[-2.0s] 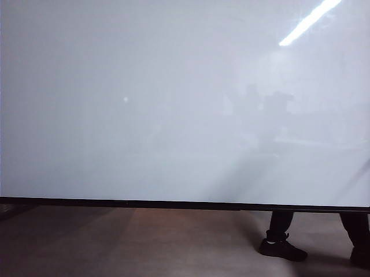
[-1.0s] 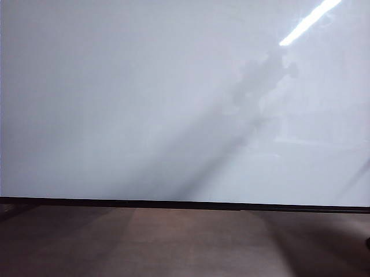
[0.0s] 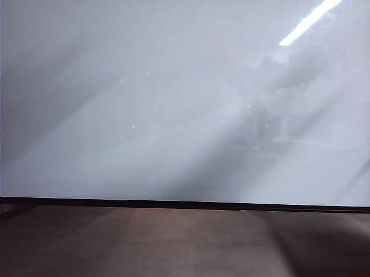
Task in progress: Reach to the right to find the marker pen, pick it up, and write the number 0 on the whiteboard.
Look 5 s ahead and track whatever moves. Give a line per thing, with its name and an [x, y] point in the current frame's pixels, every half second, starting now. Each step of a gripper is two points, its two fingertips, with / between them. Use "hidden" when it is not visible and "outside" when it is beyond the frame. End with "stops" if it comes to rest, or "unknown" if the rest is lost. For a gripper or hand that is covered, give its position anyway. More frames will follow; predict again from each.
left gripper: outside [187, 47]/[191, 43] [212, 71]/[215, 66] stops

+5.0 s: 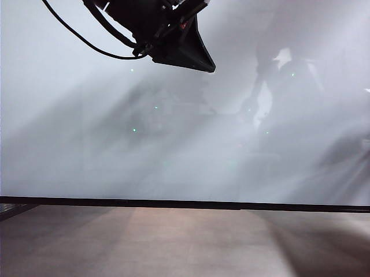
left gripper: [212, 73]/[216, 68] [212, 73]/[216, 68] [212, 73]/[215, 68] [212, 73]/[215, 68] [212, 73]/[215, 68] [212, 73]/[215, 68] [212, 73]/[216, 68] [212, 74]/[215, 68] [192, 19]/[194, 15] outside outside

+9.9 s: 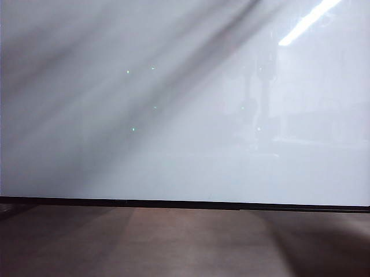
marker pen: hidden hidden hidden hidden hidden [282, 2] [284, 5] [288, 12] [290, 16] [295, 17] [305, 16]
right gripper: outside outside outside outside outside outside [290, 6]/[303, 3] [291, 10]/[304, 7] [292, 14]/[305, 10] [298, 14]/[311, 10] [308, 13]/[322, 8]

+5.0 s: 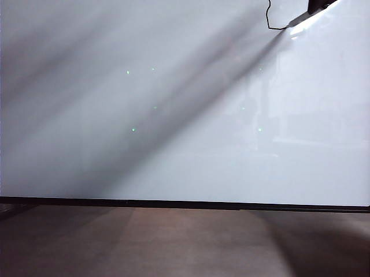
marker pen: [306, 16] hidden hidden hidden hidden hidden hidden hidden hidden [312, 7] [316, 14]
right gripper: [309, 13]/[323, 8] outside outside outside outside outside outside outside outside [318, 7]/[332, 3] [320, 13]/[334, 9]

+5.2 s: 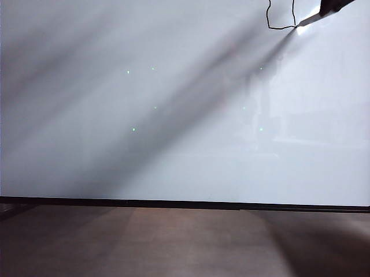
marker pen: [318, 17] hidden hidden hidden hidden hidden hidden hidden [347, 91] [350, 131] [353, 138]
left gripper: outside outside outside outside outside outside outside outside [11, 108]/[13, 101] [4, 149]/[5, 143] [2, 159]/[3, 152]

